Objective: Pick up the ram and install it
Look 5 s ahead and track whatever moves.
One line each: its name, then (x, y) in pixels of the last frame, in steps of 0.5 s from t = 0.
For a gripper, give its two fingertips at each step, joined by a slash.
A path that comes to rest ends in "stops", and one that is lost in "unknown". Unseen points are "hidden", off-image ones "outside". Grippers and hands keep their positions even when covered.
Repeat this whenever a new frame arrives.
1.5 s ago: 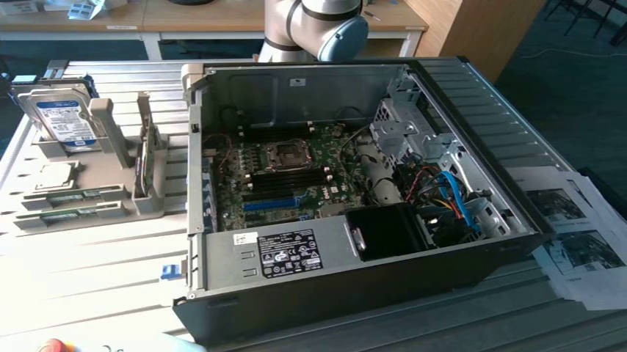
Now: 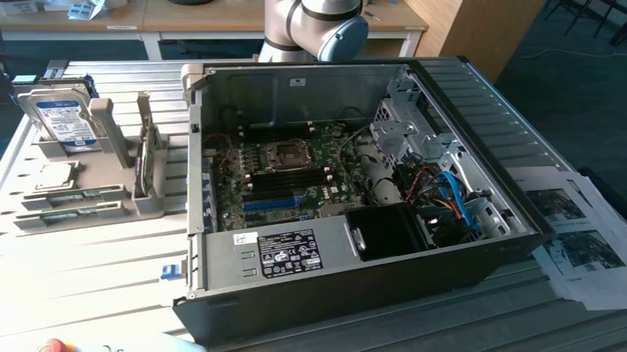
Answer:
gripper: (70, 90)/(64, 96) (72, 94)/(66, 100) (74, 99)/(68, 104) (76, 103)/(71, 109) (78, 107)/(73, 113) (78, 108)/(73, 113) (78, 108)/(73, 113) (78, 109)/(73, 114) (77, 110)/(71, 116) (75, 112)/(70, 118) (74, 114)/(69, 120)

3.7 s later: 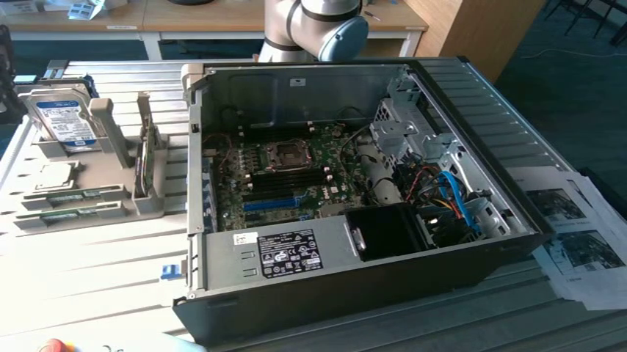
gripper: (77, 109)/(72, 115) (76, 111)/(71, 117) (75, 113)/(69, 119) (73, 115)/(68, 121) (70, 119)/(65, 125) (68, 122)/(63, 128) (67, 123)/(62, 129) (67, 123)/(62, 129) (68, 125)/(63, 131) (71, 130)/(65, 136) (73, 134)/(68, 140)

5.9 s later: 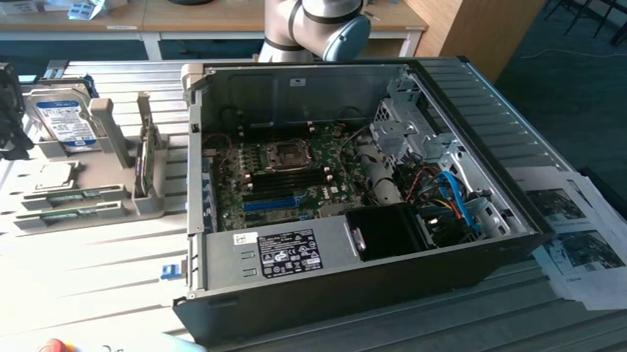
gripper: (76, 140)/(71, 146) (79, 145)/(74, 151) (81, 149)/(77, 155) (84, 154)/(79, 160) (86, 157)/(81, 164) (88, 161)/(84, 168) (90, 165)/(86, 172) (92, 169)/(88, 175) (94, 173)/(90, 179) (96, 176)/(92, 183) (98, 179)/(94, 185)

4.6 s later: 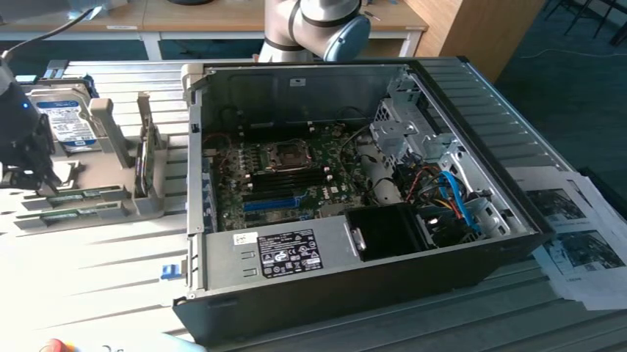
gripper: (97, 177)/(92, 183) (98, 179)/(94, 185) (98, 179)/(94, 185) (101, 179)/(97, 186) (108, 180)/(104, 186) stops

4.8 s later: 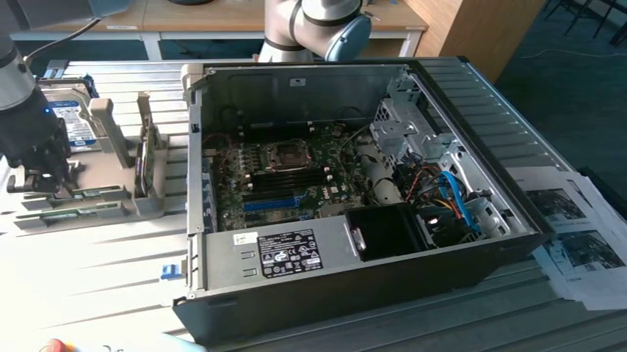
gripper: (109, 181)/(105, 188) (109, 182)/(105, 188) (110, 184)/(106, 190) (111, 185)/(107, 192) (111, 186)/(107, 192) (110, 187)/(106, 194) (110, 188)/(106, 195) (111, 190)/(107, 197) (111, 192)/(108, 198) (112, 192)/(108, 198) (117, 192)/(113, 199)

